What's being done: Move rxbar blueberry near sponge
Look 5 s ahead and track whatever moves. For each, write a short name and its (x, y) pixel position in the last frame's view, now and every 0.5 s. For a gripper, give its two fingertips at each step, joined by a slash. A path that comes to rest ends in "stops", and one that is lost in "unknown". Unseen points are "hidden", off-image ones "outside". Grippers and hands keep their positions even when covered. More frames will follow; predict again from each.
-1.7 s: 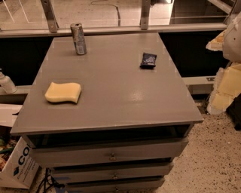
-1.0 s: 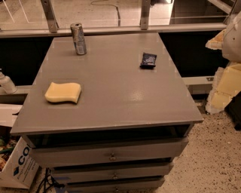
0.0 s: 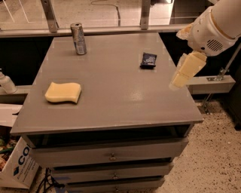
blue rxbar snack bar: (148, 61) (148, 61) (148, 61) (148, 61) (148, 61) (148, 61) (148, 61) (148, 61) (147, 61) (146, 61) (142, 66)
robot gripper: (172, 88)/(177, 35) (168, 86)/(176, 37) (164, 84)/(176, 40) (160, 82)/(176, 44) (154, 79)/(173, 48) (147, 75)/(166, 50) (141, 73)/(159, 51) (138, 70)/(153, 54) (141, 66)/(150, 55) (143, 61)/(146, 56) (139, 66)/(141, 61)

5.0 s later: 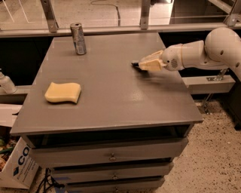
blue rxbar snack bar: (142, 66) (131, 77) (125, 81) (120, 83) (108, 85) (97, 88) (96, 89) (94, 93) (91, 97) (87, 100) (86, 101)
yellow sponge: (63, 92) (63, 92) (63, 92) (63, 92) (63, 92) (63, 92) (63, 92) (63, 92) (61, 93) (59, 93) (57, 92)
robot gripper: (139, 66)/(141, 61) (131, 76)/(132, 71) (125, 80)/(126, 76) (120, 81)/(121, 77) (108, 84)/(109, 79) (98, 86)/(99, 81) (97, 87)/(97, 82) (96, 92)/(96, 87) (92, 99)/(91, 93) (88, 104)/(87, 97) (85, 108)/(84, 96)

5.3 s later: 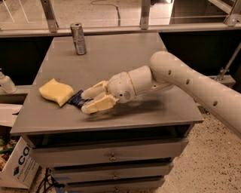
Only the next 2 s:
robot gripper: (83, 110)/(82, 95) (90, 112)/(87, 84) (96, 114)/(92, 73) (111, 96)/(104, 50) (125, 84)/(113, 32)

